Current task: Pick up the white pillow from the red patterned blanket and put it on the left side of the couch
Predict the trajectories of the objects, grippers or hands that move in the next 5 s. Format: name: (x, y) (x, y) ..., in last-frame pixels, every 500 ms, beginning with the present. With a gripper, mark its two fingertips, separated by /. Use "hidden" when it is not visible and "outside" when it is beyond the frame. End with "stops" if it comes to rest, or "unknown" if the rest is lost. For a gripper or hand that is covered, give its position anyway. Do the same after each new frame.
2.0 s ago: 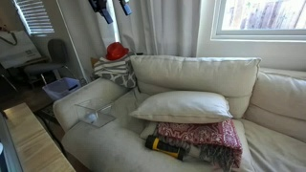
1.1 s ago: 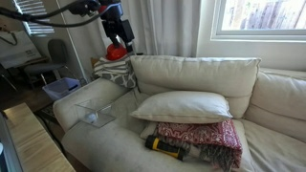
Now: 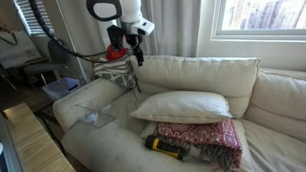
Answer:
white pillow: (182, 107) (182, 107) (182, 107) (182, 107) (182, 107) (182, 107) (181, 107) (175, 103) (166, 97) (158, 94) (152, 94)
gripper: (141, 66)/(136, 55) (144, 81)/(139, 70) (153, 105)/(148, 94) (159, 115)/(156, 102) (170, 117)/(168, 103) (173, 121)/(172, 109) (173, 115)/(173, 110) (169, 106)/(169, 104) (156, 92)/(156, 91) (140, 80)/(140, 79) (133, 73)/(133, 72)

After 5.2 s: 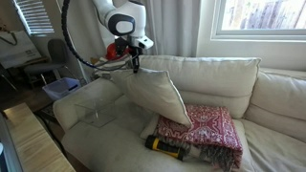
white pillow: (150, 94) (153, 93) (156, 93) stops
gripper: (135, 73)/(135, 72) (141, 61)/(141, 60) (138, 49)/(138, 48) (138, 57)/(136, 52) (139, 59)/(135, 51) (137, 61)/(134, 53) (140, 70)/(137, 63) (152, 75)/(149, 68) (159, 80)/(157, 73) (162, 81)/(160, 74) (162, 81)/(162, 78)

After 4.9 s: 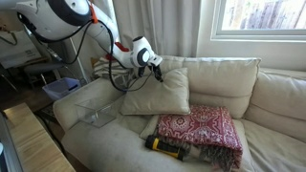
white pillow: (158, 94) (158, 93) (156, 90) (153, 87) (151, 84) (148, 81) (149, 91) (157, 98) stops
gripper: (162, 81)/(162, 77) (160, 80)/(161, 79) (160, 79)/(160, 78) (158, 76)/(158, 75) (149, 67)/(150, 66) (143, 59)/(143, 58) (137, 53)/(137, 52) (135, 56)/(136, 53) (140, 72)/(142, 63) (143, 75)/(143, 67) (145, 76)/(144, 69)

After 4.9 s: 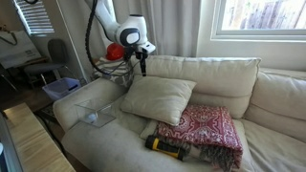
white pillow: (157, 98) (157, 98) (157, 98) (157, 99) (157, 99) (157, 99) (157, 99) (157, 98) (154, 97) (146, 93) (137, 87)
gripper: (145, 76)/(144, 69) (147, 76)/(146, 69) (150, 83)/(149, 75) (154, 88)/(152, 81) (156, 89)/(155, 85) (154, 88)/(154, 87) (154, 88)/(154, 87) (152, 84)/(152, 84) (147, 81)/(147, 81) (138, 73)/(138, 72) (130, 65)/(130, 65)

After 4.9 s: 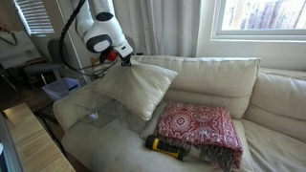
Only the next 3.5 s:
white pillow: (138, 87) (135, 86) (135, 86) (136, 91) (136, 96) stops
gripper: (130, 65)/(130, 65) (128, 65)/(128, 65) (129, 66)/(129, 66) (131, 69)/(131, 66) (132, 68)/(132, 59) (130, 64)/(129, 54) (124, 51)/(118, 44) (110, 39)/(101, 35)

